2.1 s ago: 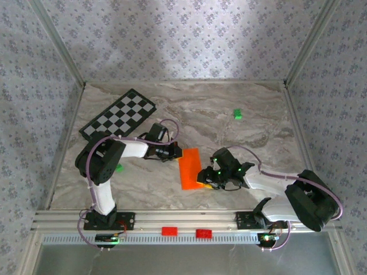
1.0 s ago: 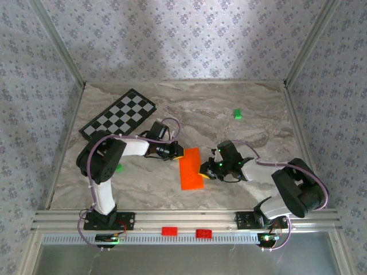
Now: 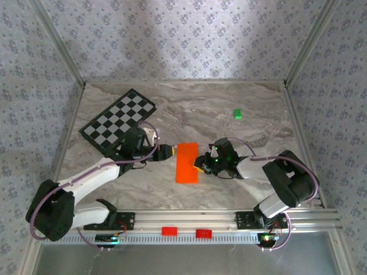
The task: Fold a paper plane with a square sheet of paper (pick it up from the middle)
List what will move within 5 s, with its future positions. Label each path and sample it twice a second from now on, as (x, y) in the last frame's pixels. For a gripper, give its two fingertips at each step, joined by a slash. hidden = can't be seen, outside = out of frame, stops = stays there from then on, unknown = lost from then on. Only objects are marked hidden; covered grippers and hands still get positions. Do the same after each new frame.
orange folded paper: (187, 163) (188, 162) (188, 162) (188, 162) (188, 162) (188, 162) (188, 162) (189, 161) (193, 162) stops
robot's left gripper: (167, 151)/(173, 150) (175, 160)/(181, 161) (185, 173)/(194, 183) (188, 170)/(197, 181) (188, 171)/(195, 180) (190, 172)/(193, 176) (191, 174)/(191, 174) (189, 169)/(189, 169) (202, 168)/(202, 168) (201, 169)/(202, 169) (194, 168)/(194, 168)
robot's right gripper: (194, 165)/(195, 166) (194, 163)/(194, 163) (195, 163)/(195, 163) (195, 163)/(195, 163) (195, 163)/(195, 163) (195, 163)/(195, 163) (195, 162)/(197, 164) (216, 160)/(221, 164) (216, 168)/(217, 168) (205, 170)/(205, 170) (206, 171)/(206, 171)

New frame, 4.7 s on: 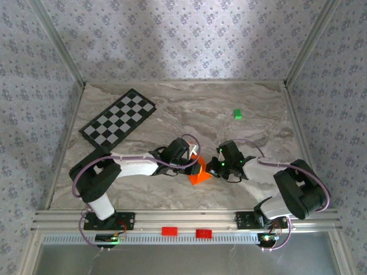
robot's left gripper: (200, 169)/(200, 169) (192, 168)/(192, 168) (190, 168)/(190, 168) stops

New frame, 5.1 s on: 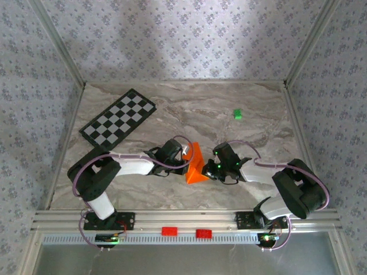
robot's right gripper: (203, 174)/(203, 174) (202, 174)/(203, 174) (202, 174)/(203, 174) (203, 174)/(203, 174) (203, 174)/(203, 174) (204, 169)/(204, 169) (195, 163)/(195, 163) (195, 168)/(195, 168) (198, 164)/(198, 164) (201, 164)/(202, 164) (201, 162)/(201, 162)

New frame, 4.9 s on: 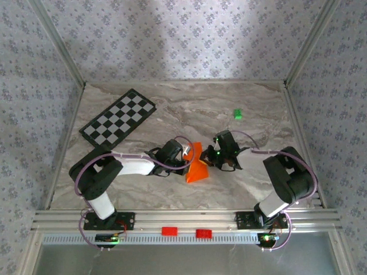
robot's left gripper: (188, 168)/(188, 168) (188, 168)/(188, 168) (188, 168)/(188, 168) (188, 168)/(188, 168) (182, 165)/(184, 165) (197, 170)/(197, 170) (199, 174)/(199, 174) (196, 178)/(196, 178) (196, 173)/(197, 173) (194, 178)/(194, 178) (189, 184)/(190, 184)

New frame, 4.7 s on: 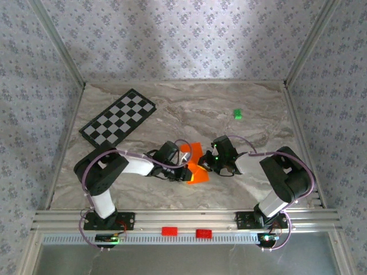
robot's left gripper: (193, 180)/(193, 180) (188, 185)/(188, 185) (196, 167)/(196, 167) (193, 175)/(193, 175) (193, 178)/(193, 178) (193, 178)/(193, 178) (193, 178)/(193, 178) (192, 178)/(192, 178) (194, 178)/(194, 177) (190, 184)/(190, 184) (187, 183)/(187, 183)

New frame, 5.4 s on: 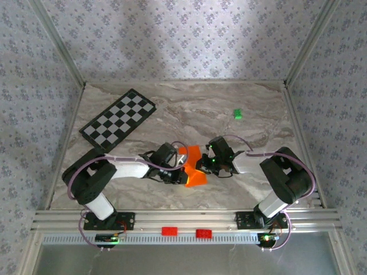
robot's left gripper: (188, 182)/(188, 182) (188, 185)/(188, 185) (191, 183)/(191, 183) (190, 183)/(191, 183) (190, 183)/(191, 183) (190, 183)/(191, 183) (190, 183)/(191, 183) (191, 183)/(191, 183) (190, 182)/(190, 182) (197, 173)/(197, 173) (191, 181)/(192, 181)

